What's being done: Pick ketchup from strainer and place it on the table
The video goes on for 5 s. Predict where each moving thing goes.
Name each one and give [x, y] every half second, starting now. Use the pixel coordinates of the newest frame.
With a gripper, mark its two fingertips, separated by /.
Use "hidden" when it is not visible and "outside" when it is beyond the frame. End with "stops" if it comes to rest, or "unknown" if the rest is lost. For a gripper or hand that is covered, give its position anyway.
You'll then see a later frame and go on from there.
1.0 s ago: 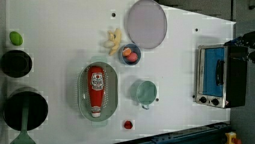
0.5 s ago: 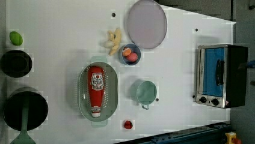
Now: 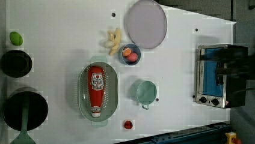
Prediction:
red plush ketchup bottle: [96, 90] [96, 90] [96, 90] [96, 90] [96, 90] [96, 90] [105, 89] [125, 84] [155, 58] [195, 51] [185, 62]
black robot gripper: [216, 71]/[229, 74] [123, 96]/[137, 96] [97, 100]/[113, 100] [89, 93]/[104, 93] [86, 90]/[102, 90] [90, 89]/[99, 89] [97, 87]/[107, 88] [116, 81]/[126, 83] [148, 53]/[157, 55] [190, 46]/[198, 50] [180, 57]/[188, 60]

